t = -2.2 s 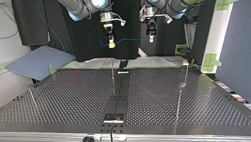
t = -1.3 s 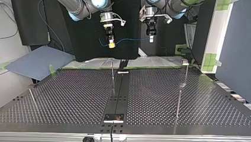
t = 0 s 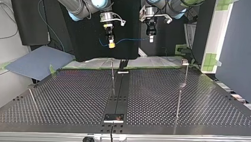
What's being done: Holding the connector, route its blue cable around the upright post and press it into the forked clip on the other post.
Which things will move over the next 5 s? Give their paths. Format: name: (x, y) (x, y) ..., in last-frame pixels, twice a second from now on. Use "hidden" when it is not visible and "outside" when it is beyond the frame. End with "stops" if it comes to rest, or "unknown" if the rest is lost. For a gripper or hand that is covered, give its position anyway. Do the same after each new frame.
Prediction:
blue cable: (132, 40) (135, 38) (135, 36) (135, 40) (135, 47) (135, 54) (138, 61) (142, 67) (149, 74) (155, 83) (160, 92)
robot's left gripper: (151, 41) (152, 39) (151, 39) (150, 43) (154, 48) (157, 55) (165, 60) (174, 70) (189, 79) (200, 92) (207, 105)
robot's right gripper: (112, 45) (119, 42) (119, 39) (119, 43) (115, 51) (113, 60) (111, 67) (115, 72) (117, 78) (118, 86) (121, 93)

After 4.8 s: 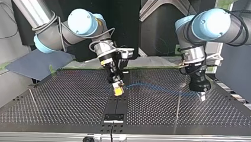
blue cable: (158, 89) (162, 98) (159, 98) (156, 98) (154, 96) (152, 93) (150, 90) (148, 86) (147, 82) (146, 75) (144, 73)
robot's left gripper: (203, 99) (211, 110) (207, 109) (198, 105) (192, 101) (186, 101) (185, 100) stops
robot's right gripper: (120, 90) (122, 96) (122, 96) (121, 95) (118, 91) (118, 84) (116, 79) (113, 72) (110, 64) (109, 52) (105, 45)

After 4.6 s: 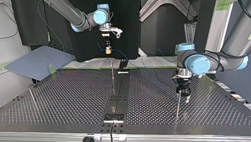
blue cable: (146, 74) (144, 73) (142, 73) (142, 71) (143, 69) (144, 68) (146, 67) stops
robot's left gripper: (184, 99) (183, 99) (182, 99) (183, 99) (183, 99) (183, 99) (183, 98) (182, 97) (183, 96) (183, 91) (187, 82)
robot's right gripper: (109, 50) (104, 45) (98, 45) (97, 44) (98, 39) (97, 43) (94, 48) (94, 55) (92, 56) (91, 53) (90, 53)

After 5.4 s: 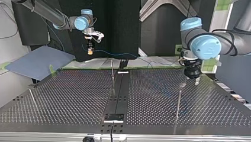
robot's left gripper: (194, 81) (210, 89) (221, 95) (189, 86) (188, 87) (197, 85) (198, 84) (196, 84) (179, 81) (165, 71) (150, 70)

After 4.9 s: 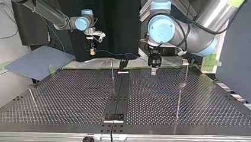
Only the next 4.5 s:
robot's left gripper: (154, 70) (147, 78) (159, 82) (164, 82) (159, 82) (167, 83) (166, 85) (165, 85) (165, 86) (162, 81)

